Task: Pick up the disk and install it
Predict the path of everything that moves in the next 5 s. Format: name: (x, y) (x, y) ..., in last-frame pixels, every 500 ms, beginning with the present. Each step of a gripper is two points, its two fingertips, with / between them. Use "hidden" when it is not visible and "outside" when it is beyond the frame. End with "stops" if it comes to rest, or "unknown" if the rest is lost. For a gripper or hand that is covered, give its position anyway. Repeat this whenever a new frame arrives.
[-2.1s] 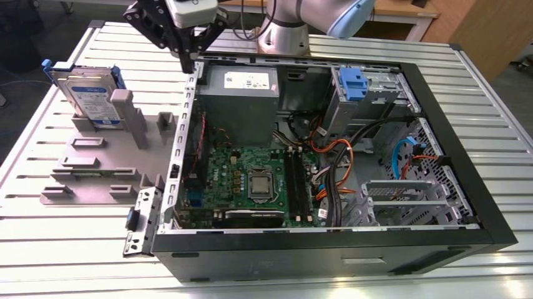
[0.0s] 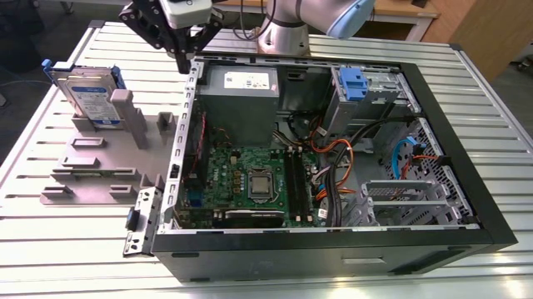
gripper: (188, 71)/(187, 71) (187, 71)/(186, 71) (185, 72)/(185, 72) (184, 72)/(184, 72) (183, 72)/(183, 72) (180, 72)/(180, 72) (177, 72)/(177, 72) (176, 69)/(175, 69) (174, 67)/(174, 67) (163, 66)/(163, 66) (158, 66)/(158, 66)

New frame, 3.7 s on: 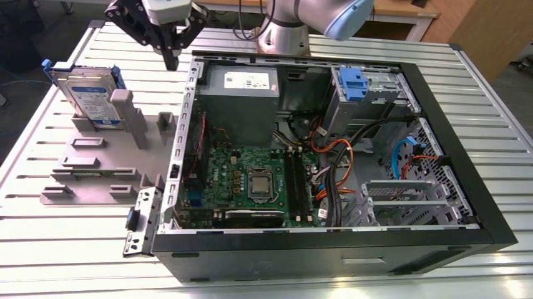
gripper: (175, 68)/(175, 68) (171, 67)/(171, 67) (160, 66)/(160, 66) (158, 66)/(158, 66) (158, 66)/(158, 66) (158, 66)/(158, 66) (154, 65)/(153, 65) stops

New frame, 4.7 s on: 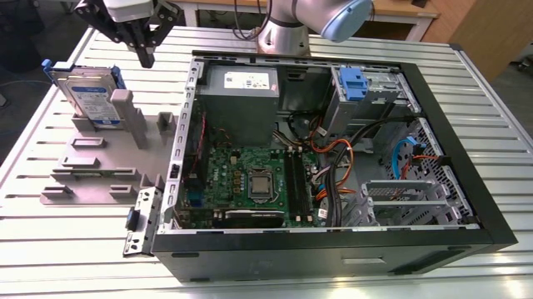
gripper: (151, 65)/(150, 65) (149, 65)/(149, 65) (148, 64)/(148, 64) (146, 63)/(146, 63) (145, 62)/(145, 62) (144, 61)/(143, 61) (142, 61)/(142, 61) (141, 61)/(140, 61) stops

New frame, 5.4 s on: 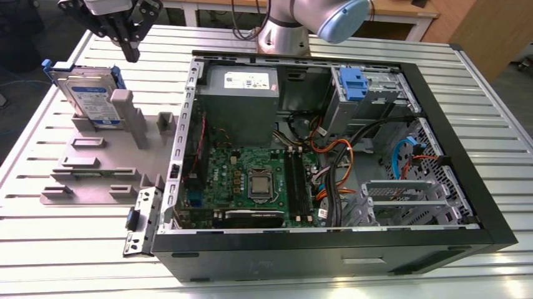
gripper: (136, 60)/(136, 60) (135, 59)/(135, 59) (134, 59)/(133, 59) (132, 58)/(132, 58) (130, 58)/(129, 58) (128, 57)/(127, 57) (126, 57)/(125, 57) (123, 56)/(123, 56) (121, 55)/(121, 55) (119, 54)/(118, 54) (116, 54)/(116, 54)

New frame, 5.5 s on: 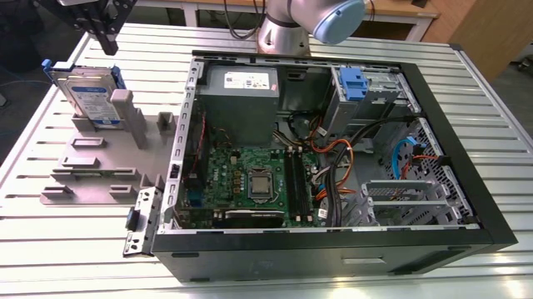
gripper: (114, 53)/(114, 53) (113, 53)/(113, 53) (111, 53)/(111, 53) (110, 53)/(109, 53) (108, 52)/(107, 52) (104, 52)/(104, 52) (101, 52)/(100, 52) (97, 52)/(96, 52) (94, 52)/(93, 52) (92, 53)/(91, 53) (89, 53)/(89, 53)

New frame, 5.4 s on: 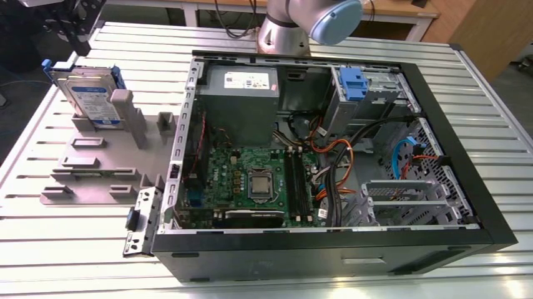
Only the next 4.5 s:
gripper: (86, 54)/(86, 54) (83, 54)/(82, 54) (78, 54)/(78, 54) (74, 54)/(74, 54) (70, 55)/(70, 55) (67, 55)/(66, 55) (63, 55)/(62, 55) (59, 55)/(59, 55) stops

